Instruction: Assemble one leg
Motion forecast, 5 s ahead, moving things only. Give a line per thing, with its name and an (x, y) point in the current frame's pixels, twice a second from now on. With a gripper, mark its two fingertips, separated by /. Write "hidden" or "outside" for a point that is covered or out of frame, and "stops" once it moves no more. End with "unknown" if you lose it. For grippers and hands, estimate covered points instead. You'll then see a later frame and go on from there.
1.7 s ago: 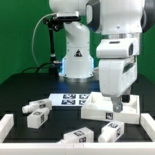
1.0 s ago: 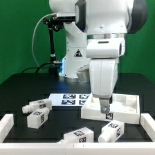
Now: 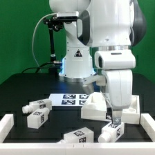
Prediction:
white table leg with tags: (112, 132) (112, 132) (112, 132) (112, 132) (112, 132) (112, 132) (113, 133) (112, 133) (111, 132) (106, 123) (100, 109)
gripper: (116, 123)/(111, 115) (116, 129)/(111, 121) (116, 129)/(111, 121) (117, 129)/(112, 121) (119, 128)/(114, 119) (116, 131)/(111, 122) (118, 131)/(114, 122) (118, 135)/(113, 126) (117, 135)/(114, 127) (116, 133)/(114, 129) (104, 109)/(107, 107)

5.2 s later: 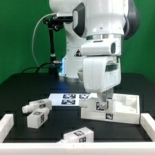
white table leg with tags: (99, 105) (87, 100) (80, 98) (73, 97) (67, 97) (68, 99) (66, 106) (65, 107) stops
gripper: (104, 108)/(107, 106) (89, 102)/(94, 101) (71, 102)/(78, 100) (65, 99)/(74, 98) (63, 99)/(73, 97) (63, 100)/(73, 99) (60, 107)/(69, 106) (55, 108)/(75, 106) (69, 101)/(90, 97) (78, 100)/(98, 96) (78, 97)/(99, 94)

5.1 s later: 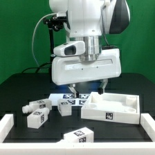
white square tabletop: (112, 108) (112, 108) (112, 108) (112, 108) (112, 108) (113, 110) (112, 114) (112, 116) (111, 119) (111, 120) (113, 121)
gripper: (78, 98)/(98, 94) (78, 96)/(99, 94) (82, 96)/(103, 95) (74, 100)/(95, 101) (82, 105)/(95, 105) (87, 105)/(89, 105) (82, 112)/(84, 112) (81, 113)/(83, 113) (80, 119)/(82, 119) (74, 118)/(76, 118) (81, 118)/(83, 118)

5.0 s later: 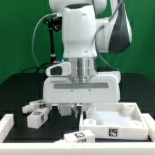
white square tabletop: (113, 121) (114, 125) (114, 125) stops
gripper: (81, 118)/(83, 118) (81, 122)/(83, 122) (80, 123)/(82, 123) (68, 113)/(90, 112) (68, 111)/(94, 110) (75, 109)/(101, 109) (74, 110)/(101, 109) (69, 113)/(98, 113) (72, 112)/(97, 114) (74, 119)/(90, 125) (76, 124)/(91, 131)

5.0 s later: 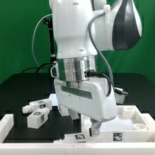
white table leg with tags: (77, 140) (77, 141) (77, 141) (77, 141) (71, 139) (66, 137) (66, 137) (57, 116) (53, 111) (47, 108) (45, 105)
white square tabletop: (115, 125) (116, 125) (116, 125) (116, 125) (114, 124) (110, 123) (109, 122) stops
gripper: (76, 124)/(91, 131) (79, 132)/(95, 140) (74, 133)/(91, 140) (72, 133)/(89, 140) (67, 134)/(82, 141) (69, 135)/(80, 140) (70, 136)/(77, 139) (63, 111)/(67, 114) (61, 111)/(66, 113) (51, 104)/(54, 107) (53, 103)/(54, 107)

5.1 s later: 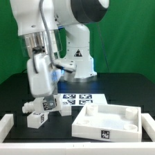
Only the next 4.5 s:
white table leg with tags: (45, 105) (55, 107) (55, 107) (56, 108) (63, 98) (76, 90) (92, 87) (95, 88) (102, 96) (106, 100)
gripper: (54, 103)/(52, 106) (63, 107)/(56, 110) (61, 107)/(50, 110) (61, 110)/(50, 112) (72, 94)/(62, 96) (76, 93)/(66, 95) (98, 87)/(89, 90) (99, 87)/(90, 91) (112, 95)/(104, 98) (111, 101)/(101, 105)

